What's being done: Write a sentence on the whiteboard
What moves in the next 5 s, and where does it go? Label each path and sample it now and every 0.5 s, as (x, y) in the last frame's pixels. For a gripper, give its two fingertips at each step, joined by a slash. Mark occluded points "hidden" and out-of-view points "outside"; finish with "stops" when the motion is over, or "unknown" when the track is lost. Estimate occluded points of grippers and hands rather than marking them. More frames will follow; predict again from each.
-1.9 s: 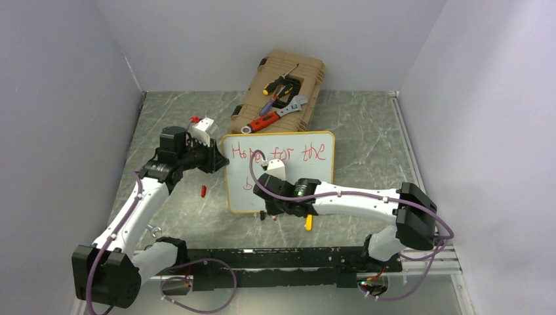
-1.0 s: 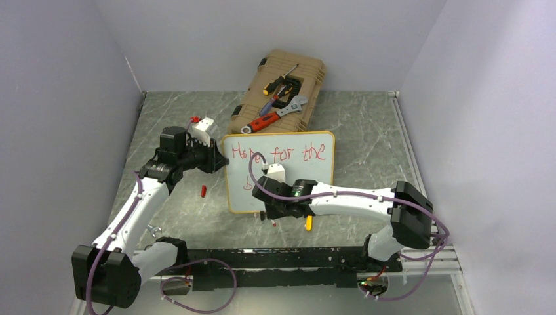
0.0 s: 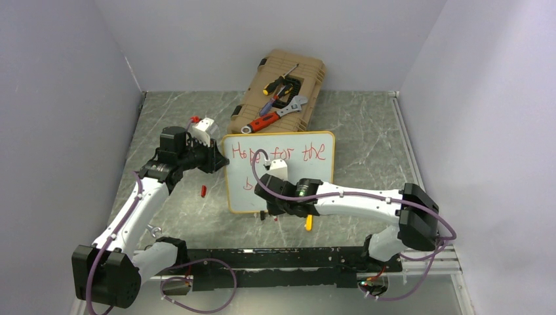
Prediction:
white marker with red end: (268, 203) (268, 206) (270, 205) (271, 204) (273, 205) (275, 207) (275, 208) (275, 209) (278, 209) (283, 209) (284, 211)
robot's right gripper: (270, 206)/(272, 206) (269, 209)/(271, 209) (272, 211)/(274, 211) (273, 206)/(274, 206) (273, 208)/(275, 207) (278, 208)/(280, 207) (276, 201)/(278, 201) (278, 211)/(279, 211) (280, 214)/(282, 214) (285, 211)/(287, 210) (287, 216)/(289, 216)

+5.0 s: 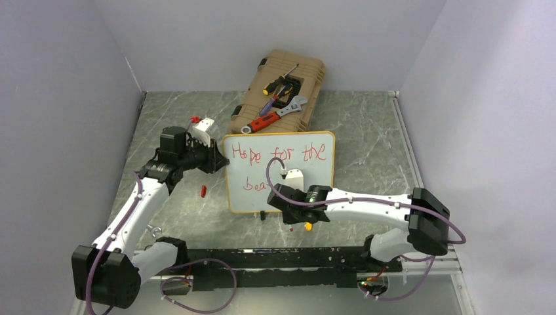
white marker with red end: (283, 211) (286, 207) (290, 186) (300, 171) (304, 171) (305, 172) (302, 173) (295, 177) (267, 183) (248, 186) (247, 186)
red marker cap: (203, 191) (203, 191) (203, 191) (203, 191) (203, 191) (204, 191) (203, 187) (199, 160) (217, 153) (230, 155) (233, 156)
robot's left gripper: (227, 160)/(229, 161) (227, 160)/(229, 161) (210, 164)/(229, 169) (184, 171)/(199, 166) (193, 190)/(199, 188) (200, 190)/(206, 188) (203, 191)/(206, 190) (198, 171)/(198, 171) (220, 148)/(220, 148) (230, 154)/(230, 154) (234, 153)/(234, 153)
robot's right gripper: (287, 216)/(289, 216) (287, 211)/(289, 211) (289, 190)/(291, 189) (298, 174)/(300, 174) (303, 174)/(305, 174) (303, 175)/(305, 175) (300, 177)/(302, 177) (296, 181)/(298, 181) (262, 189)/(264, 188) (243, 193)/(245, 192) (245, 193)/(247, 192)

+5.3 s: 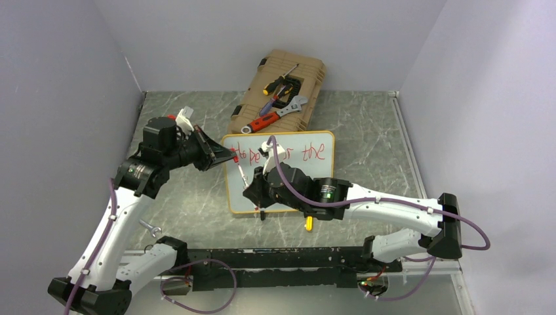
white marker with red end: (248, 186) (248, 185) (248, 185) (248, 185) (248, 186) (247, 183) (246, 179) (246, 176) (246, 174) stops
robot's right gripper: (246, 192)/(247, 192) (246, 192)/(248, 191) (246, 192)/(248, 191) (247, 192)/(248, 191) (248, 192)/(250, 192) (244, 185)/(246, 185) (243, 181)/(245, 181) (243, 178)/(245, 177) (243, 176)/(245, 175) (244, 174)/(245, 173) (243, 170)/(245, 169)

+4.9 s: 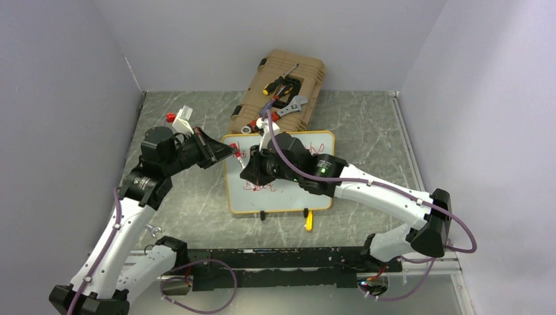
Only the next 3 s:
white marker with red end: (247, 171) (246, 167) (250, 160) (296, 121) (345, 134) (351, 170) (338, 184)
red marker cap: (235, 150) (234, 145) (240, 139) (293, 102) (347, 117) (354, 156) (339, 171)
robot's left gripper: (237, 150)/(237, 150) (236, 146)/(236, 146) (236, 148)/(236, 148) (230, 127)/(246, 124) (185, 142)/(206, 131) (166, 166)/(190, 157) (159, 171)/(187, 163)
robot's right gripper: (243, 172)/(245, 171) (242, 167)/(243, 167) (243, 169)/(245, 168) (279, 123)/(281, 123) (364, 129)/(366, 130) (349, 182)/(351, 182) (343, 176)/(358, 183)

